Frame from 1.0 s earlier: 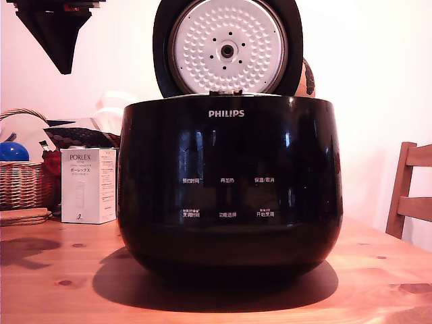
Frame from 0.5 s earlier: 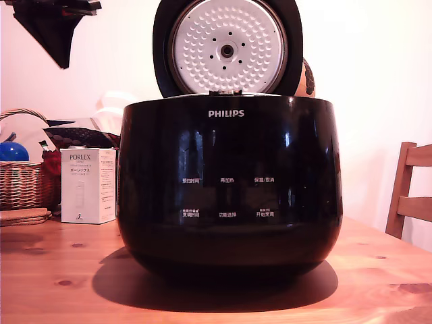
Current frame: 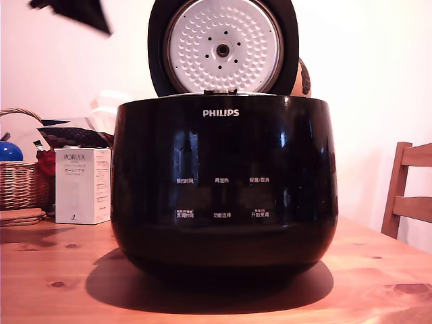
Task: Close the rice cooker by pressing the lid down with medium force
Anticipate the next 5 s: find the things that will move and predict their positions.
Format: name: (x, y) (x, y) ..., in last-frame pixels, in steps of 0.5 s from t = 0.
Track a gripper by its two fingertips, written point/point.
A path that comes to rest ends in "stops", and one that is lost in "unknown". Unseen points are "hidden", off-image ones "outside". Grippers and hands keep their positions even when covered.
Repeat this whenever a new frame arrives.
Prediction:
black rice cooker lid: (223, 43) (221, 42) (222, 40) (225, 45) (228, 61) (232, 61) (235, 59) (236, 73) (236, 75) stops
black robot gripper: (109, 35)/(111, 34) (142, 11)/(144, 8) (179, 16)/(181, 14) (185, 30)/(189, 28) (182, 51)/(186, 50) (179, 51)/(184, 49) (179, 46)/(184, 44) (185, 63)/(191, 61) (192, 65)/(197, 63) (194, 66)/(199, 64) (199, 67)/(204, 65)

